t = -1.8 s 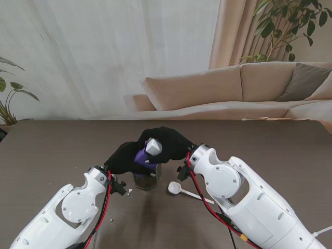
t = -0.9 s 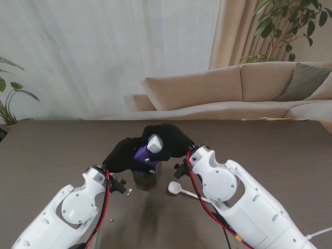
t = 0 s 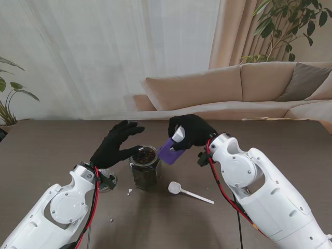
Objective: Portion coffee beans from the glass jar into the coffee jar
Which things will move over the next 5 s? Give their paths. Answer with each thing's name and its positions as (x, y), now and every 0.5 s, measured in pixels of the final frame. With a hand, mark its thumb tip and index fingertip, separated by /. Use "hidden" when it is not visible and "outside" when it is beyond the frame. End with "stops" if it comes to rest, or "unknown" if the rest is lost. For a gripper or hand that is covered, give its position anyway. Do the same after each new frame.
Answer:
purple container with white lid: (173, 146) (195, 152) (200, 158) (200, 162) stops
left hand: (143, 149)/(144, 128) (141, 154)/(142, 137) (140, 157)/(141, 141) (140, 158)/(141, 142) (140, 158)/(141, 142) (140, 158)/(141, 142) (142, 157)/(143, 140) (142, 157)/(143, 140) (131, 159)/(132, 143) (108, 177)/(111, 156) (103, 182)/(108, 160)
right hand: (171, 149)/(170, 135) (189, 155)/(187, 142) (193, 162)/(190, 149) (193, 165)/(190, 153) (191, 164)/(188, 150) (186, 155)/(186, 138) (182, 143)/(183, 129) (183, 152)/(183, 138) (187, 160)/(187, 146) stops

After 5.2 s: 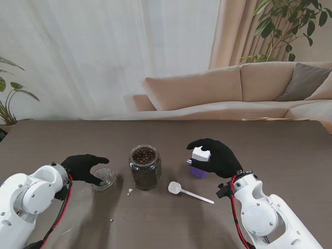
clear glass lid: (104, 179) (103, 178) (103, 178) (102, 178) (102, 178) (104, 177) (105, 176) (105, 177) (103, 179) (102, 180) (102, 169)
left hand: (103, 183)/(109, 161) (106, 184)/(112, 162) (106, 186)/(112, 165) (105, 186)/(112, 167) (107, 185)/(110, 167) (110, 184)/(110, 166) (113, 182)/(110, 166) (112, 183)/(109, 166) (111, 184)/(108, 167) (109, 185)/(107, 168) (109, 177)/(109, 158)
right hand: (187, 161)/(187, 148) (186, 162)/(186, 149) (185, 163)/(185, 150) (184, 163)/(184, 151) (184, 163)/(183, 151) (184, 164)/(183, 152) (183, 164)/(182, 152) stops

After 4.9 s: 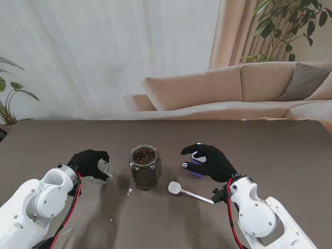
clear glass lid: (102, 172) (105, 157) (122, 145) (135, 147) (142, 150) stops
left hand: (109, 179)/(108, 161) (112, 166)/(113, 147) (128, 155)/(131, 136) (140, 156)/(144, 139) (146, 158)/(150, 142) (148, 160)/(153, 144) (148, 161)/(153, 145) (150, 160)/(154, 145) (153, 156)/(156, 139) (150, 152)/(153, 134) (145, 155)/(146, 134)
right hand: (182, 165)/(181, 154) (182, 165)/(181, 154) (183, 164)/(182, 153) (183, 163)/(182, 152) (184, 162)/(182, 151) (185, 161)/(183, 151) (185, 161)/(183, 151) (185, 161)/(183, 151) (185, 161)/(183, 151) (186, 160)/(185, 150) (186, 159)/(186, 149)

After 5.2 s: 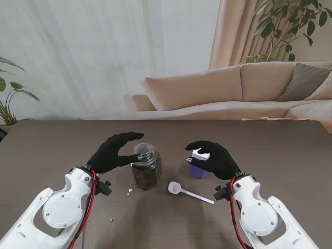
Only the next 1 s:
left hand: (143, 157)/(144, 135) (139, 161)/(139, 141) (138, 161)/(138, 141)

